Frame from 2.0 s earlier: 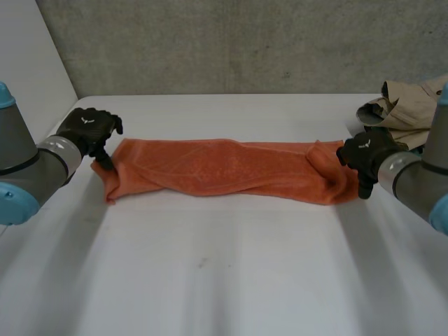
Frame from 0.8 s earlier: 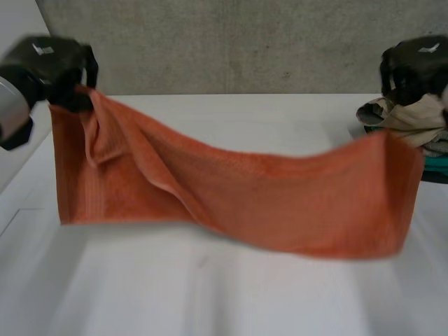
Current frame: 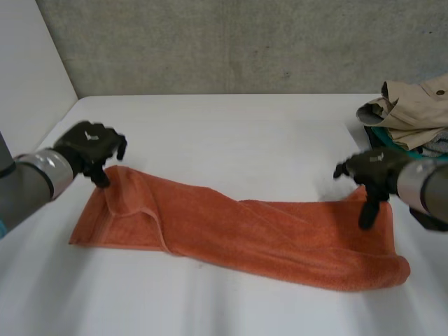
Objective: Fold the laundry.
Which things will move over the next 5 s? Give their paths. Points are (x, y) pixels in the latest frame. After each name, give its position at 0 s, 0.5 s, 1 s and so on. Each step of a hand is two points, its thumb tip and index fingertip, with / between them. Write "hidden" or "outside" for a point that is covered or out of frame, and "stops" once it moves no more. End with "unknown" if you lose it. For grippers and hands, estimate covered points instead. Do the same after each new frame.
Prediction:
orange towel: (234, 230) (234, 230) (228, 219) (221, 205) (199, 189) (212, 172) (218, 172) (223, 173) (229, 175) (232, 175) (215, 138)
left robot hand: (106, 186)/(120, 158) (143, 211)/(155, 190) (136, 191)/(146, 172) (137, 162)/(142, 145) (145, 128)/(150, 108) (122, 109)/(126, 92) (113, 141)/(118, 126) (104, 174)/(110, 160) (98, 189)/(104, 176) (101, 145)/(108, 135) (94, 147)/(99, 135)
right robot hand: (364, 227)/(336, 176) (356, 273)/(333, 226) (344, 219)/(325, 169) (339, 180)/(324, 123) (282, 208)/(273, 161) (308, 131)/(300, 115) (323, 162)/(316, 147) (339, 194)/(331, 178) (354, 209)/(347, 194) (364, 164)/(354, 151) (345, 148)/(335, 134)

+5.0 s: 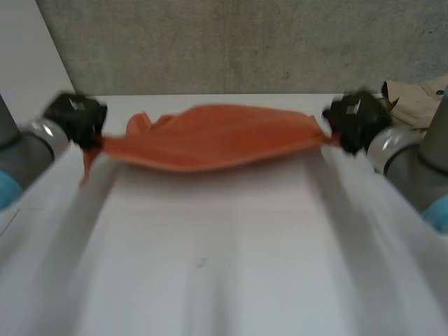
orange towel: (215, 138) (227, 166) (227, 166) (227, 165) (227, 166) (227, 166) (228, 167) (230, 171) (231, 171) (232, 205) (221, 172)
left robot hand: (94, 147)/(99, 135) (104, 213)/(122, 180) (115, 214)/(130, 184) (91, 201)/(100, 181) (89, 198)/(100, 179) (101, 203)/(119, 180) (108, 204)/(127, 182) (101, 211)/(121, 185) (109, 201)/(125, 182) (65, 249)/(87, 232) (46, 261)/(72, 244)
right robot hand: (345, 148)/(335, 134) (360, 200)/(349, 183) (364, 200)/(353, 184) (366, 200)/(355, 185) (366, 203)/(355, 188) (364, 207)/(353, 192) (364, 210)/(352, 194) (365, 218)/(353, 204) (364, 223)/(351, 209) (394, 269)/(371, 255) (395, 196)/(374, 184)

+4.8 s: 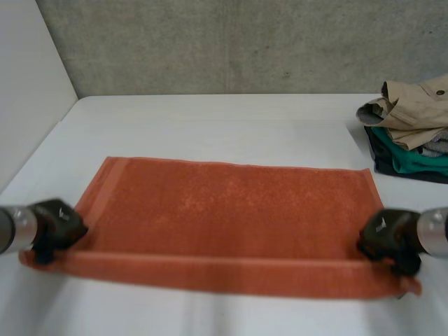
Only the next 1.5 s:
orange towel: (225, 227) (213, 89) (207, 116) (214, 193)
left robot hand: (46, 261)/(72, 244) outside (57, 214)/(71, 200) (62, 205)/(75, 190)
right robot hand: (399, 270)/(372, 258) (390, 84)/(377, 75) (372, 132)/(359, 119) (369, 210)/(352, 195)

